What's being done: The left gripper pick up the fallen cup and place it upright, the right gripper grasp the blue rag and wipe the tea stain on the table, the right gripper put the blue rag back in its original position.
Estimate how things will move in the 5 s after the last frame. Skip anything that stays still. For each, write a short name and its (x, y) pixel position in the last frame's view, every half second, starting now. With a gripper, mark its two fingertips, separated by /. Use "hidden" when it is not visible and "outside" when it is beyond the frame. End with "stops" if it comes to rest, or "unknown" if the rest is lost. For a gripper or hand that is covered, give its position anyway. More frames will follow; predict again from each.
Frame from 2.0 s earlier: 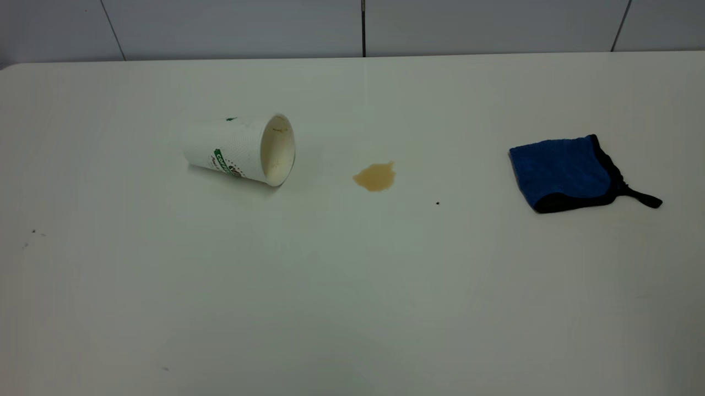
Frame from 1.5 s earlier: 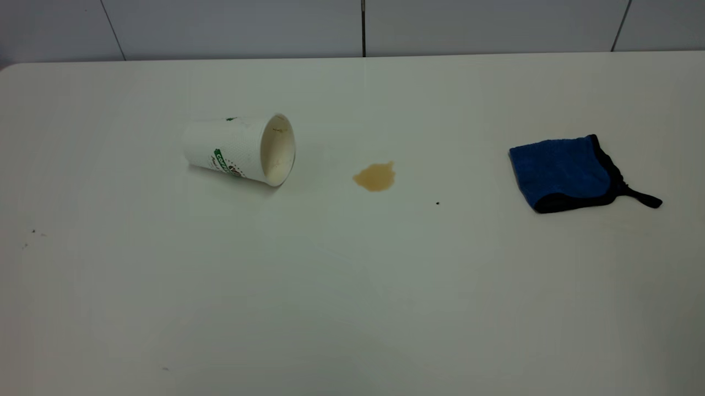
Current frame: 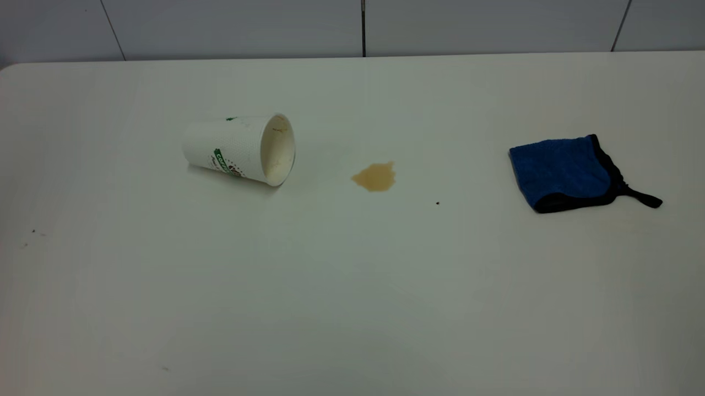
white paper cup: (241, 148) (241, 148) (241, 148) (241, 148) (241, 148) (234, 149) (236, 125) (206, 68) (219, 108) (225, 125) (227, 125)
robot's left gripper: outside outside (124, 4)/(173, 44) (270, 81)/(294, 107) (260, 105)/(282, 129) (235, 109)/(257, 133) (233, 91)/(234, 93) (175, 34)/(176, 34) (188, 85)/(189, 85) (202, 107)/(203, 107) (199, 113)/(209, 113)

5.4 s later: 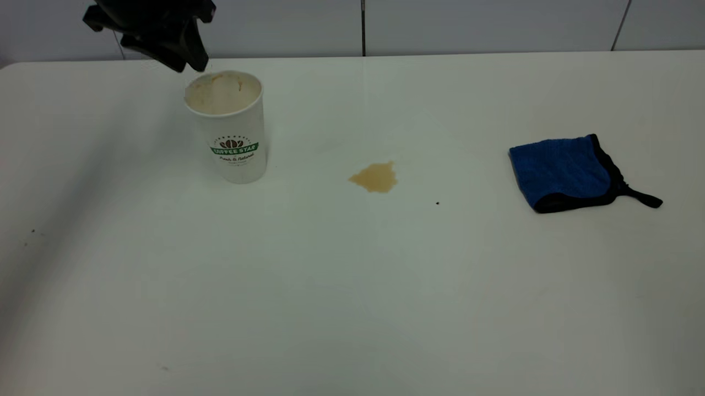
robot's left gripper: (186, 65)/(206, 64) outside outside outside outside outside outside stops
robot's right gripper: outside outside outside outside outside outside outside outside outside outside (695, 37)/outside

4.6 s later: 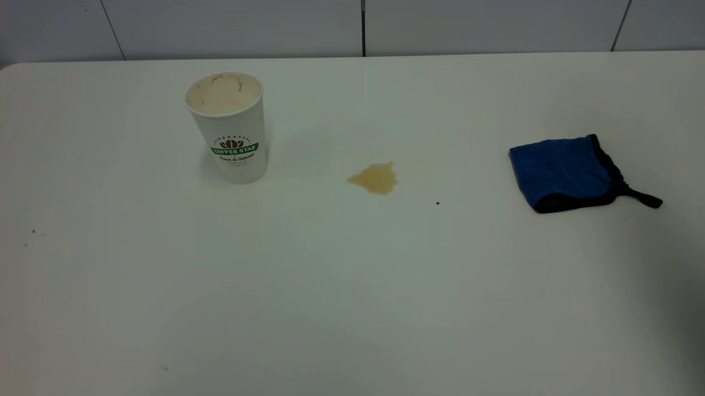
blue rag with black trim: (569, 174) (569, 174) (569, 174) (570, 174) (557, 179) (488, 195) (395, 216) (395, 174) (487, 160) (540, 142) (553, 147)
robot's right gripper: outside (666, 66)/outside (570, 128)/(619, 115) (547, 158)/(591, 147) (550, 168)/(566, 166) (478, 188)/(482, 187) (369, 211)/(373, 209) (364, 164)/(368, 163) (478, 150)/(482, 149) (531, 130)/(536, 129) (519, 108)/(565, 107)

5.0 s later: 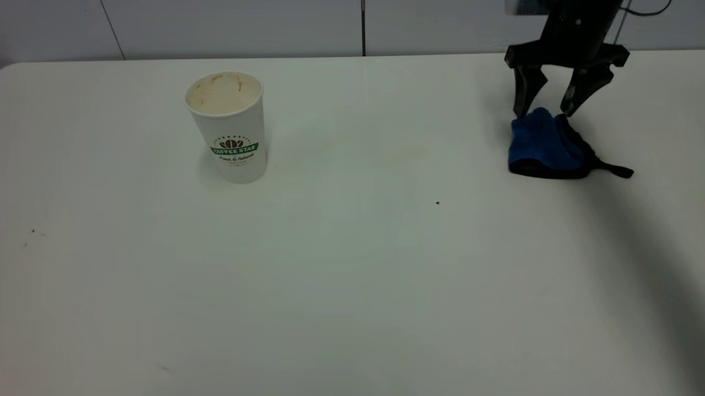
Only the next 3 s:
robot's right gripper: (519, 108)/(565, 107) outside outside outside outside outside outside

